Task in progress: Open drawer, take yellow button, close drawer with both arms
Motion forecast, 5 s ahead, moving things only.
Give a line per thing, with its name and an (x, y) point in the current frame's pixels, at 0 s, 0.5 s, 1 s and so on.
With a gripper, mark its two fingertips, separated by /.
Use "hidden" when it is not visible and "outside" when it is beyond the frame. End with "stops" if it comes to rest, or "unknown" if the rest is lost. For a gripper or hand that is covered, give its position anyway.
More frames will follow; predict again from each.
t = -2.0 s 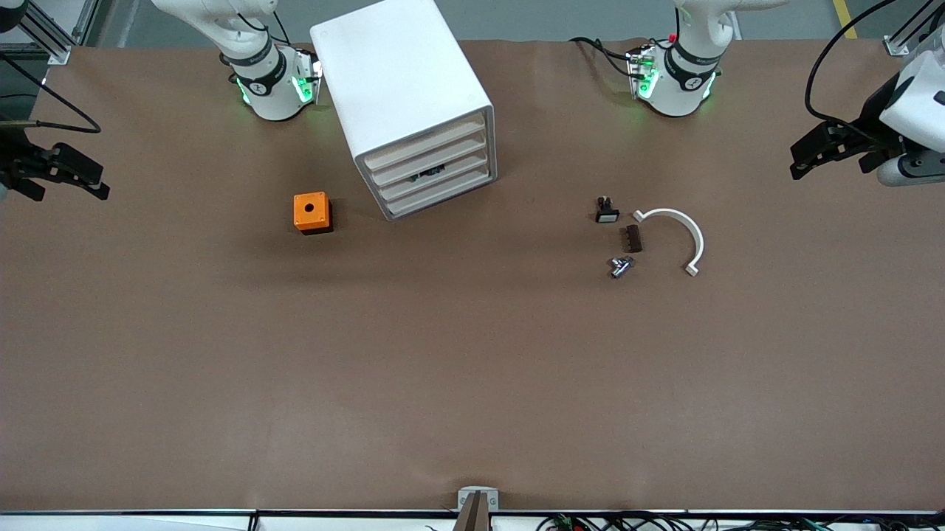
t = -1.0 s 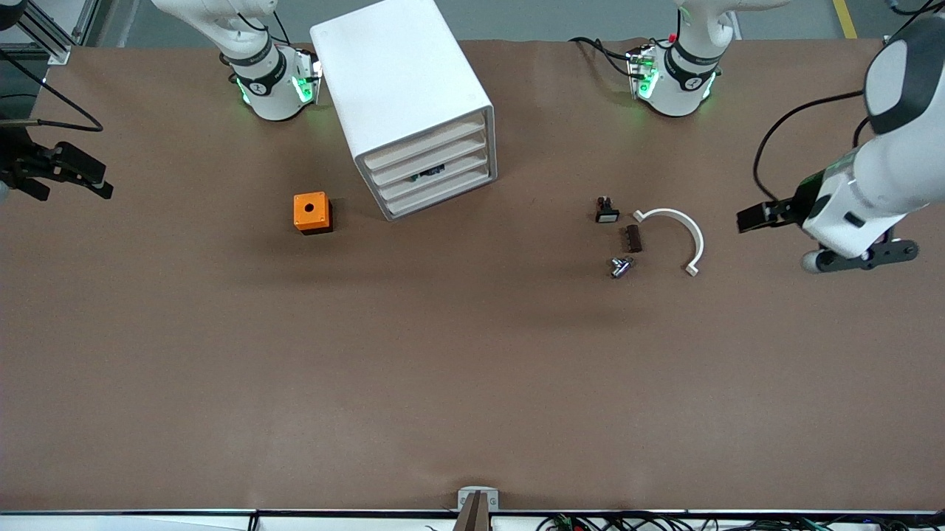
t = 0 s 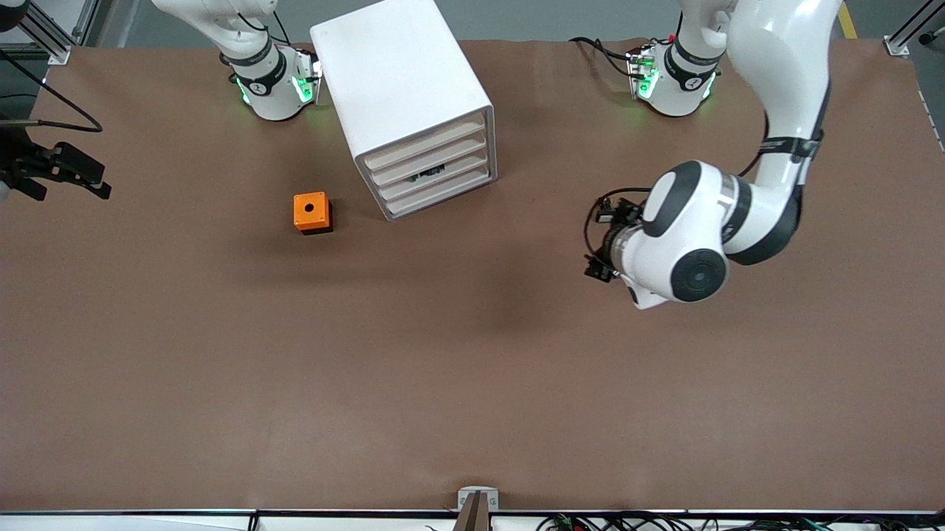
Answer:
white drawer: (409, 100) (409, 100) (409, 100) (409, 100) (409, 100) (410, 103) (427, 144) (436, 168) (439, 176) stops
yellow push button: hidden hidden hidden hidden hidden hidden (431, 165) (439, 188) (442, 196) stops
robot's left gripper: (590, 255)/(610, 214) (532, 217)/(537, 176) (490, 182)/(486, 155) (469, 165)/(465, 140) (453, 152)/(448, 131) (443, 133)/(442, 129) (460, 174)/(459, 170) (475, 227)/(471, 206) (524, 281)/(517, 245) (553, 303)/(555, 259) (555, 293)/(571, 250)
robot's right gripper: (47, 195)/(107, 194) (47, 195)/(107, 194) (48, 194)/(107, 194) (49, 195)/(108, 194) (60, 203)/(117, 203) (76, 248)/(127, 250) (114, 238)/(160, 256) (243, 214)/(277, 248) (358, 185)/(385, 223) (427, 178)/(444, 217) (444, 176)/(460, 213)

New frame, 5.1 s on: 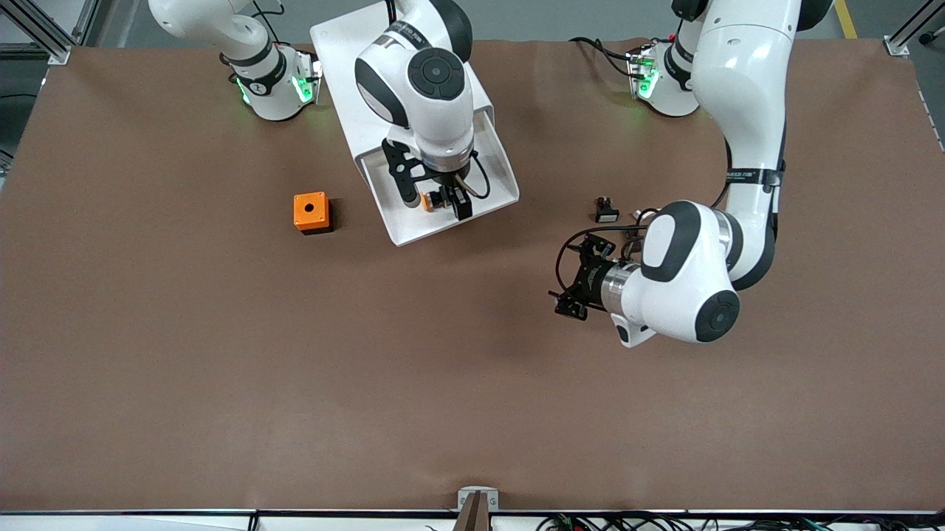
white drawer: (439, 176) (439, 176) (438, 175) (430, 155) (416, 118) (409, 100) stops
yellow push button: (442, 196) (442, 201) (377, 222) (221, 293) (170, 313) (150, 324) (160, 325) (170, 326) stops
robot's left gripper: (552, 291)/(569, 249) (545, 280)/(573, 244) (498, 267)/(533, 239) (447, 220)/(482, 196) (429, 174)/(463, 150) (427, 168)/(459, 143) (462, 208)/(493, 178) (557, 264)/(594, 234) (656, 277)/(695, 244) (748, 246)/(794, 221) (772, 190)/(827, 176)
robot's right gripper: (444, 177)/(459, 213) (448, 189)/(455, 206) (380, 207)/(393, 223) (227, 274)/(245, 285) (150, 302)/(168, 306) (148, 316)/(165, 318) (157, 318)/(174, 319) (149, 316)/(182, 319) (130, 308)/(170, 311) (101, 270)/(148, 276) (61, 238)/(114, 244)

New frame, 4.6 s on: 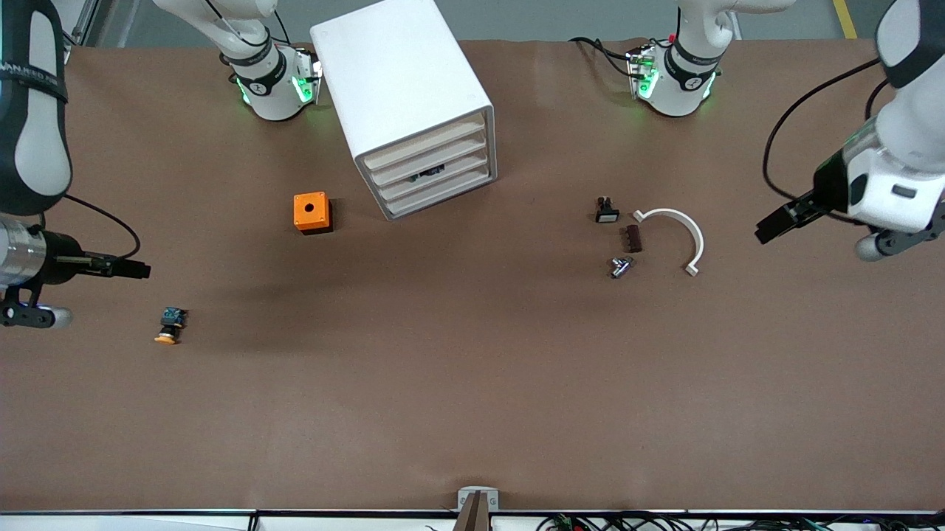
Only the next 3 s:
robot's left gripper: (760, 239)/(807, 215) (773, 184)/(829, 172) (773, 170)/(830, 160) (771, 167)/(828, 157) (773, 165)/(830, 155) (786, 169)/(845, 163) (784, 175)/(844, 170)
robot's right gripper: (98, 265)/(146, 272) (58, 235)/(112, 241) (64, 234)/(120, 239) (45, 210)/(104, 215) (46, 197)/(106, 202) (49, 198)/(108, 203) (57, 187)/(114, 192)

